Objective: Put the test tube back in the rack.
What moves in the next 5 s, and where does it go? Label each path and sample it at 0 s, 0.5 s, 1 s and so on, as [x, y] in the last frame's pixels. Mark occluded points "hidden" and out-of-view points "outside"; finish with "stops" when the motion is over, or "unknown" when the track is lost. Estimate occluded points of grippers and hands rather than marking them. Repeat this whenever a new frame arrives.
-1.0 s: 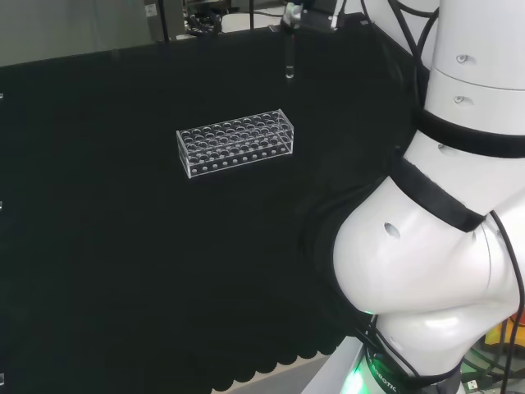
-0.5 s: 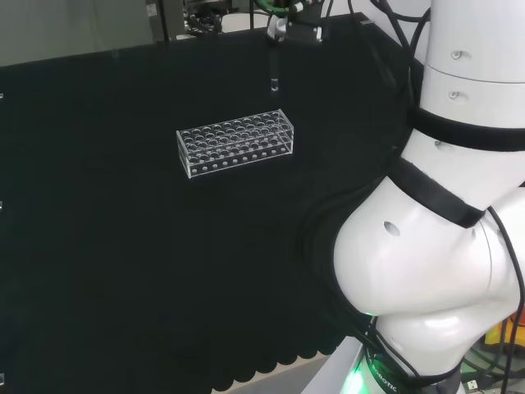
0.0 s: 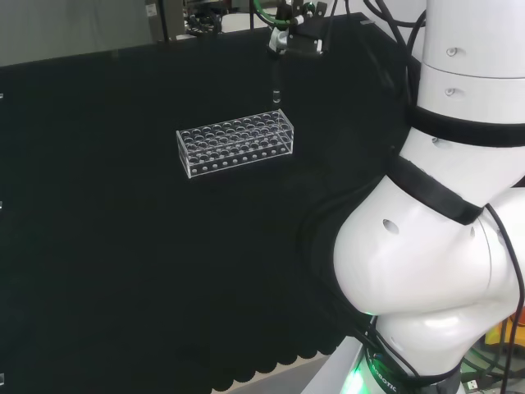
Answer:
clear glass test tube: [276, 77] [275, 80] [273, 84] [272, 87] [278, 86] [275, 89] [274, 92] [273, 95] [276, 98] [276, 103] [276, 109]
robot's hand: [280, 54] [279, 64] [275, 69] [275, 66] [280, 65] [278, 68] [273, 70] [275, 75] [279, 78] [279, 84] [280, 91]

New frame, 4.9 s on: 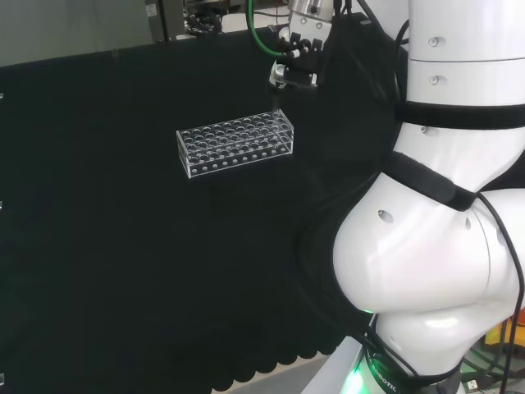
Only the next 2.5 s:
clear glass test tube: [276, 108] [275, 115] stops
robot's hand: [280, 88] [279, 99] [276, 104] [277, 106] [266, 94] [264, 69]

